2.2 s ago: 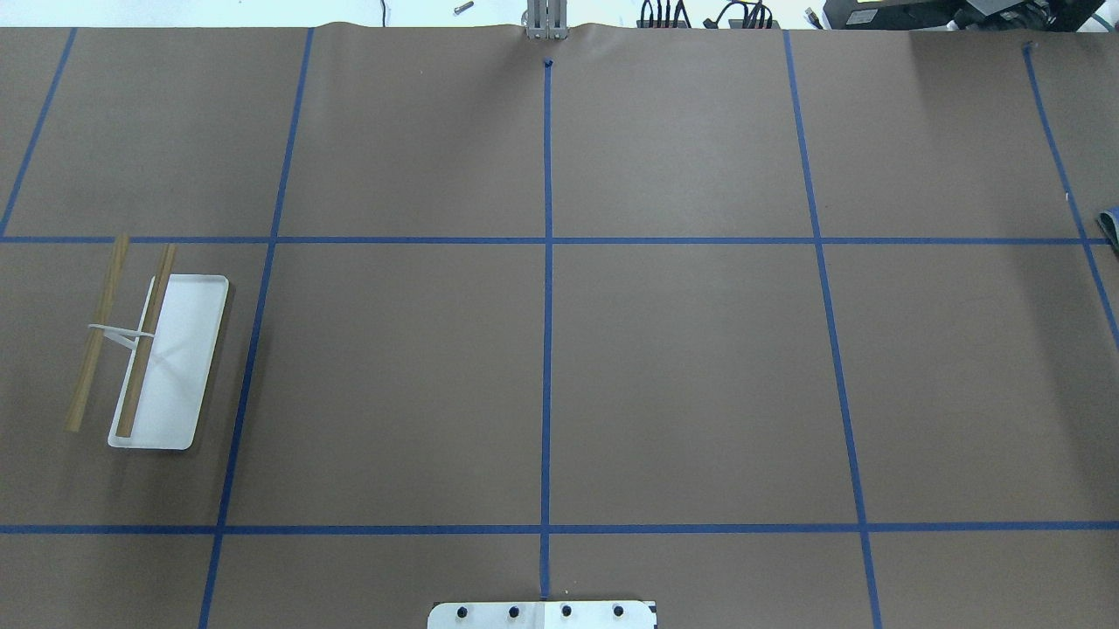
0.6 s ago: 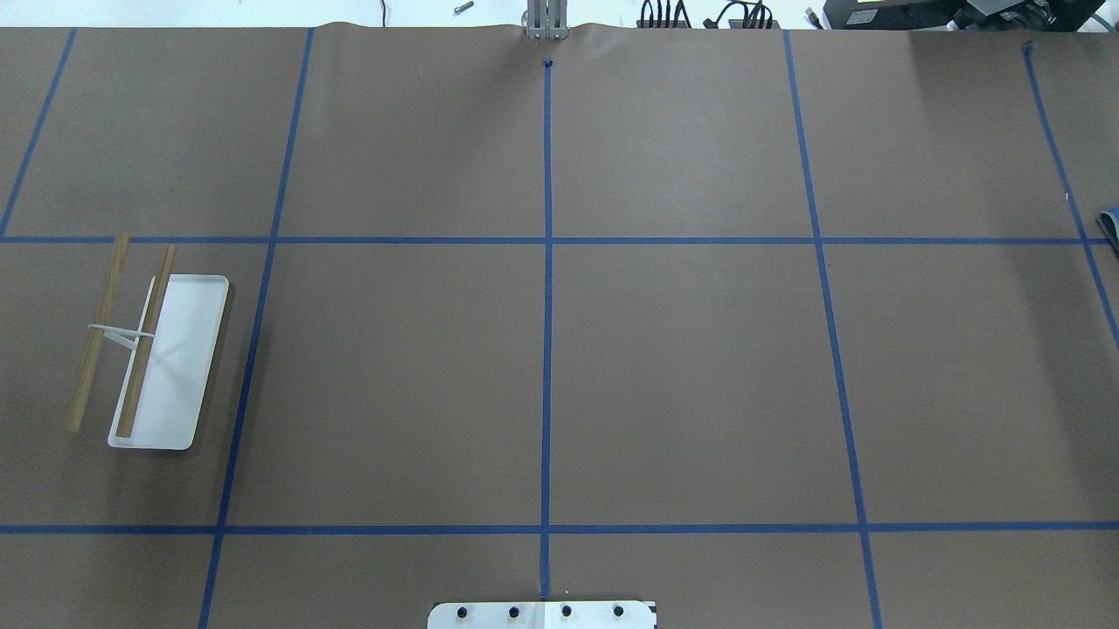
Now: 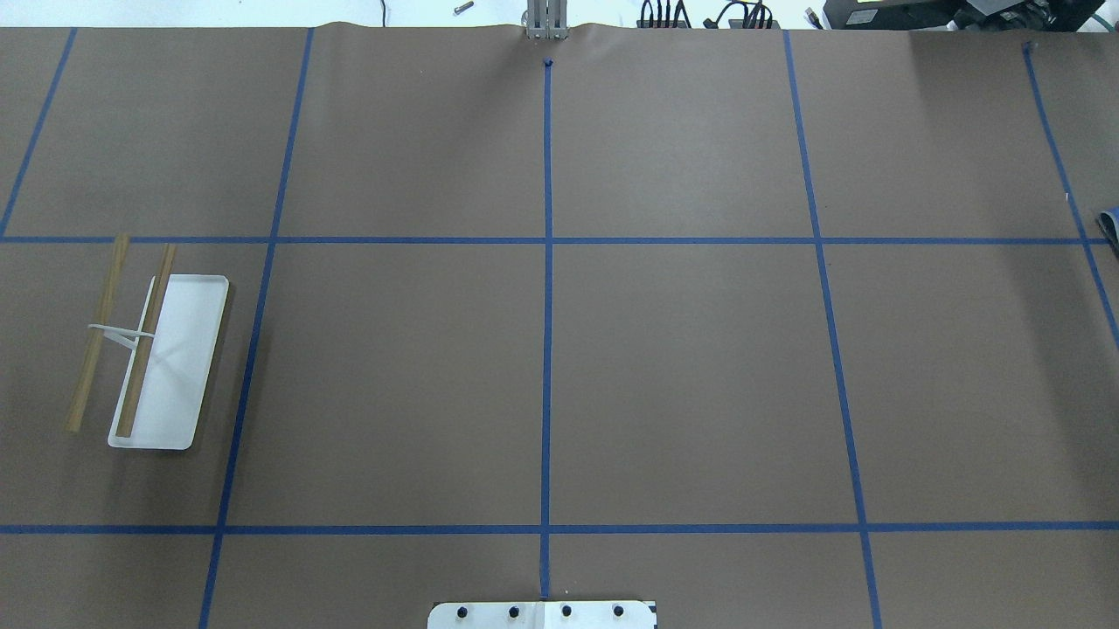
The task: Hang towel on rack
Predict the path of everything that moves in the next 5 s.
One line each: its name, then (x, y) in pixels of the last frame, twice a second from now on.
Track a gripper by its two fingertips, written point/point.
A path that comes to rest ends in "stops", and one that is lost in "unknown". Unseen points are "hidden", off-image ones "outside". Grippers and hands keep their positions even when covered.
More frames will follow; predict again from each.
robot's right gripper: outside outside outside outside outside (1084, 227)/outside (1083, 237)/outside (1088, 242)/outside (1095, 244)/outside (1104, 245)/outside (1111, 244)/outside

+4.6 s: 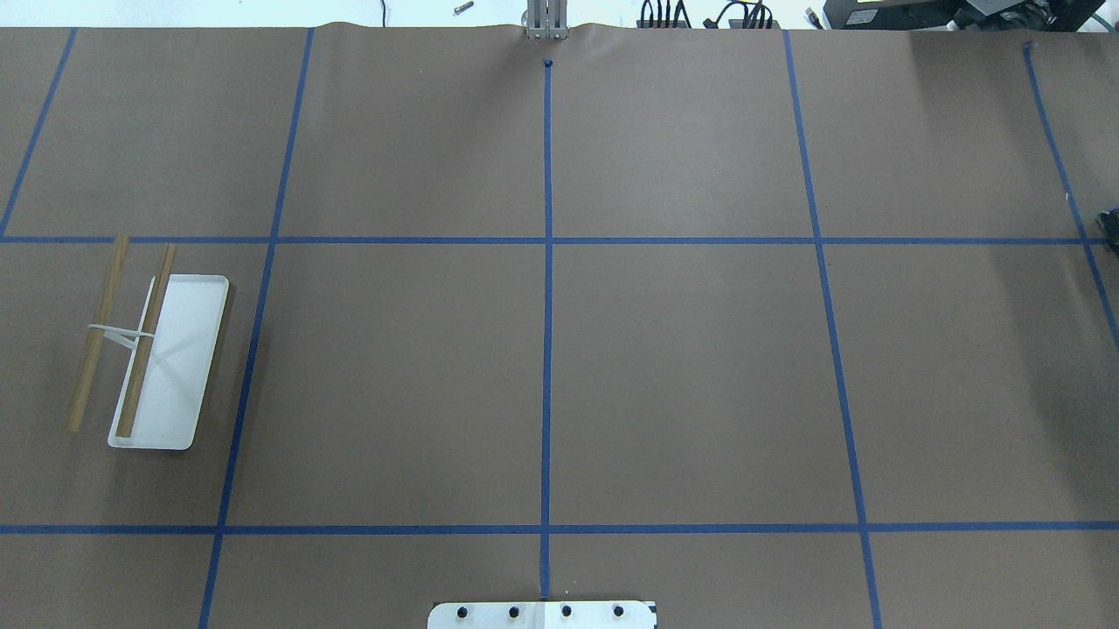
blue and grey towel: (1112, 231) (1112, 230) (1113, 226) (1110, 220) (1086, 175) (1031, 114) (926, 114) (821, 117) (726, 179) (640, 235) (628, 228)
robot's left gripper: outside outside outside outside outside outside outside/(56, 51) (172, 78)/(236, 38) (307, 91)/(367, 33) (427, 146)/(483, 83) (496, 202)/(554, 140)
robot's right gripper: (1106, 246)/outside (1109, 242)/outside (1112, 238)/outside outside outside (1096, 50)/(1096, 50) (972, 24)/(973, 24) (858, 54)/(858, 53) (726, 142)/(727, 142) (663, 169)/(664, 169) (647, 160)/(648, 159)

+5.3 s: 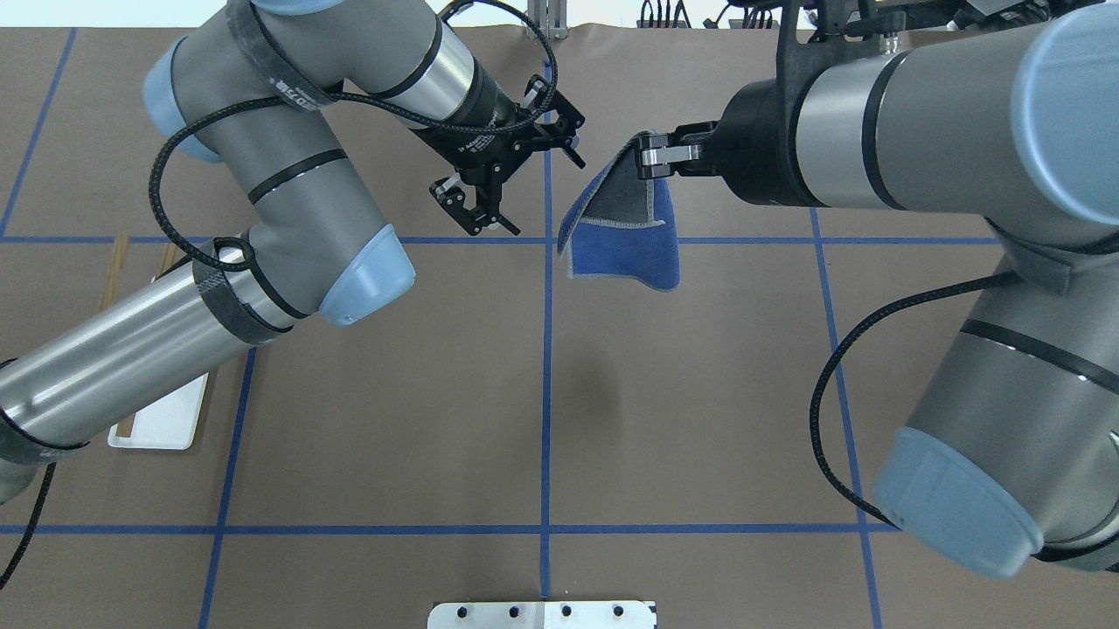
blue and grey towel: (621, 224) (622, 221) (622, 220) (614, 220) (586, 210) (527, 212) (433, 227) (347, 246) (261, 259) (194, 288) (141, 318)
robot's left gripper: (516, 224)/(575, 164) (535, 243)/(595, 186) (557, 238)/(599, 198) (578, 219)/(581, 216) (563, 194)/(566, 191) (496, 194)/(499, 190) (407, 208)/(410, 205) (336, 222)/(339, 220) (257, 227)/(260, 226) (198, 257)/(201, 256) (145, 281)/(148, 281)
robot's right gripper: (639, 154)/(640, 154) (631, 146)/(632, 146) (633, 146)/(634, 146) (642, 147)/(643, 147) (651, 169)/(681, 165) (684, 199)/(763, 189) (714, 176)/(791, 173) (805, 129)/(881, 110) (919, 95)/(989, 63) (994, 81)/(1062, 47) (1030, 89)/(1095, 53)

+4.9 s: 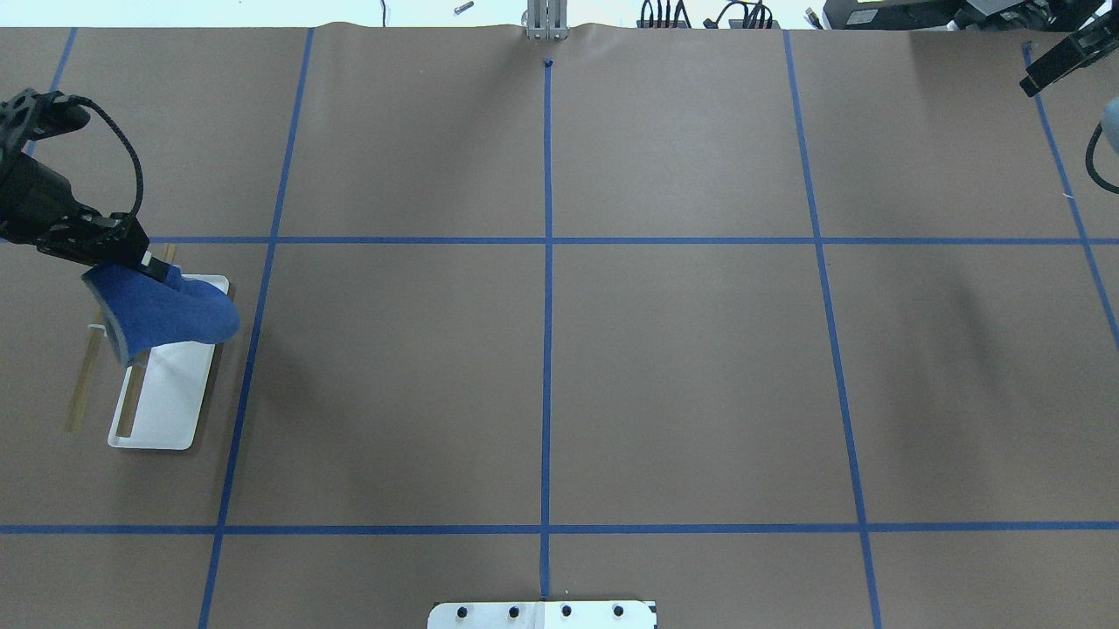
blue and grey towel: (157, 313) (105, 329) (106, 323) (126, 327) (138, 328) stops
robot's left gripper: (163, 276)/(166, 275) (102, 292)/(104, 292) (73, 290)/(76, 291) (76, 283)/(83, 284) (21, 242)/(74, 251) outside outside outside outside outside outside
robot's right gripper: (1025, 87)/(1091, 52) (1032, 93)/(1096, 57) (1031, 95)/(1095, 60) (1031, 97)/(1094, 63) (1039, 121)/(1099, 96) (1113, 177)/outside outside outside outside stops

